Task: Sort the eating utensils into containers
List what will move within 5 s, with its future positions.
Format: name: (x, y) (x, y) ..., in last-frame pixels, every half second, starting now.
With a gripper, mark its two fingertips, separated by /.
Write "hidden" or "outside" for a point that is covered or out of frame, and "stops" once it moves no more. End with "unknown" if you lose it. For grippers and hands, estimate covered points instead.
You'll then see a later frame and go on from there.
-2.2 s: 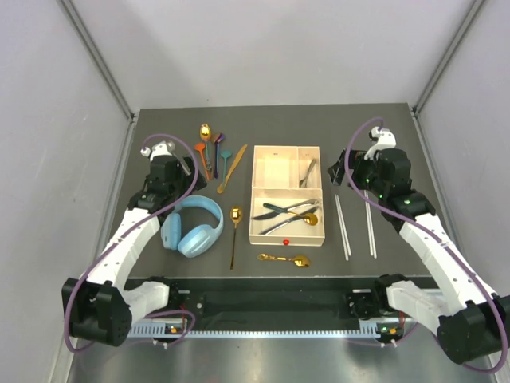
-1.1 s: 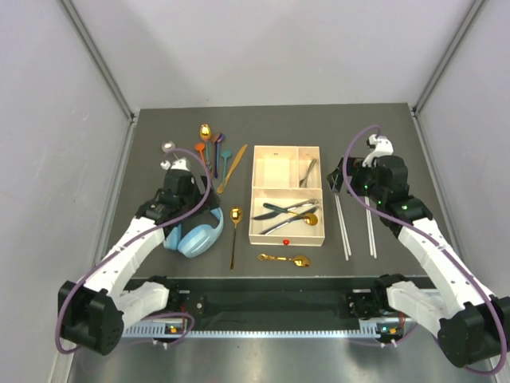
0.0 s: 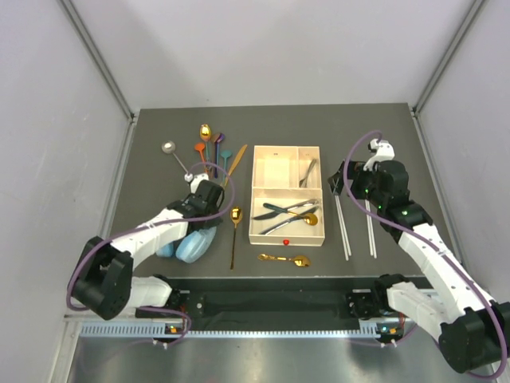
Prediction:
light blue headphones: (188, 231) (202, 198) (216, 166) (272, 125) (322, 130) (346, 146) (347, 152) (347, 154) (349, 156) (354, 160) (352, 160)
robot's left gripper: (215, 220)/(215, 220) (210, 193)/(210, 193) (246, 154)/(246, 154) (316, 128)/(316, 128) (355, 133)/(355, 133) (370, 150)/(370, 150) (368, 164)/(368, 164) (358, 156)/(365, 160) (347, 149)/(364, 156) (346, 150)/(362, 156) (343, 130)/(359, 134)
robot's right gripper: (329, 178)/(355, 179) (328, 179)/(354, 180) (329, 176)/(355, 179) (353, 171)/(380, 182) (361, 179)/(386, 193) (366, 181)/(391, 196) (362, 188)/(387, 203) (362, 188)/(386, 203) (360, 190)/(385, 204) (359, 191)/(385, 204) (355, 191)/(380, 204)

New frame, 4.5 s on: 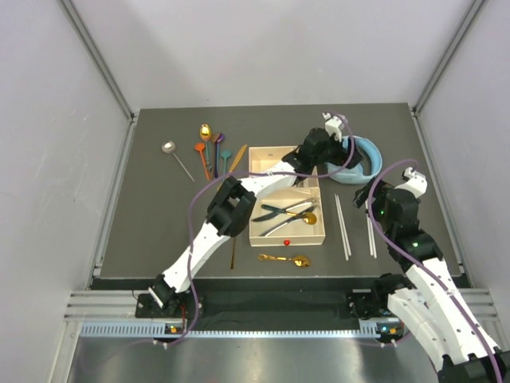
light blue headphones: (354, 160) (352, 160) (351, 160) (351, 160) (350, 157) (348, 153) stops
robot's left gripper: (346, 150)/(362, 156) (343, 130)/(359, 134) (249, 104)/(271, 100) (190, 165)/(213, 158) (184, 187)/(207, 180) (186, 191)/(208, 184) (195, 199)/(215, 193) (205, 229)/(222, 223) (225, 237)/(242, 235) (230, 230)/(240, 229) (238, 228)/(238, 228)
robot's right gripper: (359, 191)/(385, 204) (355, 191)/(380, 204) (348, 188)/(374, 197) (339, 176)/(365, 182) (341, 178)/(355, 181) (338, 169)/(352, 172) (329, 161)/(353, 165) (337, 175)/(361, 178) (332, 198)/(354, 201) stops

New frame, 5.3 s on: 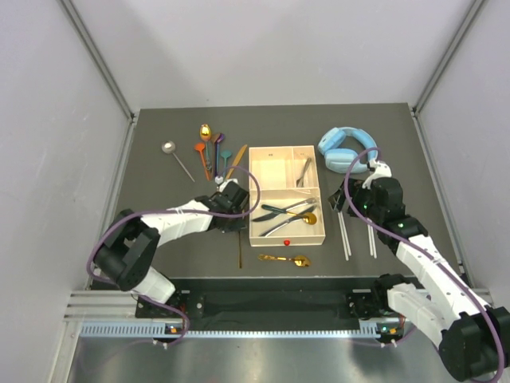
long plain gold spoon: (239, 234) (224, 247) (223, 249) (227, 241) (230, 233) (231, 230) (230, 226) (226, 224) (224, 220) (225, 212) (237, 194)
robot's left gripper: (239, 229)/(239, 229) (222, 241)/(222, 241) (224, 241)/(224, 241) (226, 237)/(226, 237) (231, 226)/(231, 226) (231, 228)/(231, 228) (231, 222)/(231, 222) (226, 221)/(226, 221) (225, 218)/(225, 218) (225, 206)/(225, 206) (238, 186)/(238, 186)
robot's right gripper: (329, 197)/(351, 201) (328, 200)/(350, 203) (327, 198)/(349, 202) (322, 173)/(343, 178) (328, 162)/(349, 170) (329, 171)/(349, 181) stops

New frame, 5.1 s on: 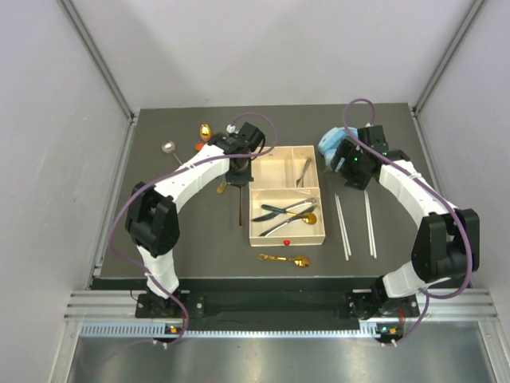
long plain gold spoon: (240, 190) (250, 182) (255, 183) (259, 190) (266, 200) (276, 202) (285, 211) (292, 218) (293, 224) (293, 232) (293, 232)
robot's left gripper: (240, 186)/(240, 186) (251, 176)/(251, 176) (257, 180)/(257, 180) (258, 191)/(258, 191) (267, 195)/(267, 195) (283, 197)/(283, 197) (294, 209)/(294, 209) (298, 218)/(298, 218) (297, 220)/(299, 222) (289, 207)/(295, 210) (253, 166)/(262, 167)
robot's right gripper: (327, 171)/(346, 183) (325, 172)/(345, 183) (324, 174)/(343, 185) (324, 172)/(343, 184) (325, 173)/(345, 185) (325, 173)/(344, 184) (325, 174)/(344, 186) (326, 177)/(345, 189) (327, 176)/(346, 187) (328, 176)/(347, 187) (319, 157)/(340, 162)

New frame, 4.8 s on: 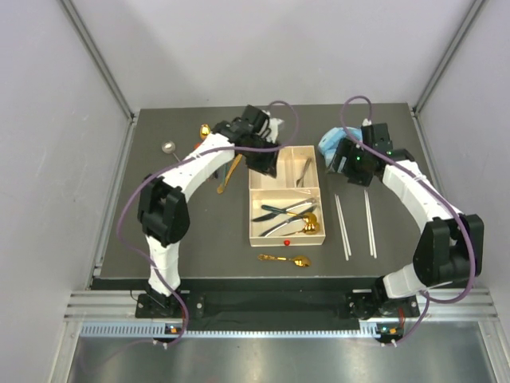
robot's left gripper: (268, 174)/(276, 177) (241, 171)/(249, 170) (223, 171)/(232, 169) (208, 201)/(218, 199) (236, 217)/(246, 219) (258, 258)/(266, 264) (284, 259)/(293, 272) (283, 254)/(291, 269) (285, 257)/(291, 272) (291, 266)/(292, 268) (292, 266)/(292, 266)
robot's right gripper: (328, 171)/(348, 180) (288, 169)/(309, 167) (287, 192)/(308, 188) (321, 178)/(344, 183) (333, 194)/(357, 200) (341, 198)/(366, 204) (339, 203)/(364, 209) (338, 200)/(362, 206) stops

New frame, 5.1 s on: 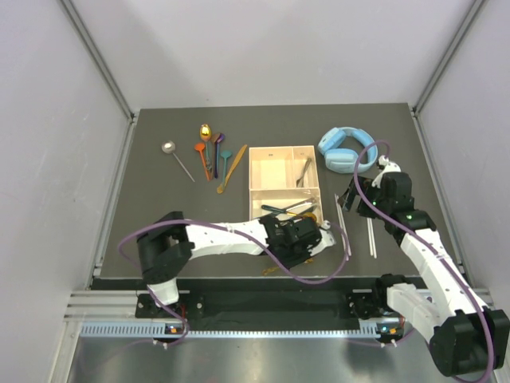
ornate gold spoon: (289, 265) hidden hidden hidden (296, 230) (295, 231) (293, 233) stops
robot's left gripper: (292, 264)/(292, 264) (290, 213)/(290, 213) (284, 192)/(284, 192) (294, 219)/(294, 219) (294, 232)/(294, 232) (292, 229)/(293, 230) (270, 167)/(279, 174) (251, 175)/(262, 180) (248, 178)/(259, 183) (243, 179)/(254, 184) (238, 178)/(250, 183)
robot's right gripper: (340, 199)/(364, 205) (340, 200)/(364, 206) (340, 200)/(363, 206) (340, 201)/(363, 208) (339, 201)/(363, 208) (340, 201)/(363, 208) (340, 208)/(363, 216) (332, 212)/(355, 217) (337, 211)/(357, 215) (339, 209)/(347, 210) (342, 209)/(343, 209)

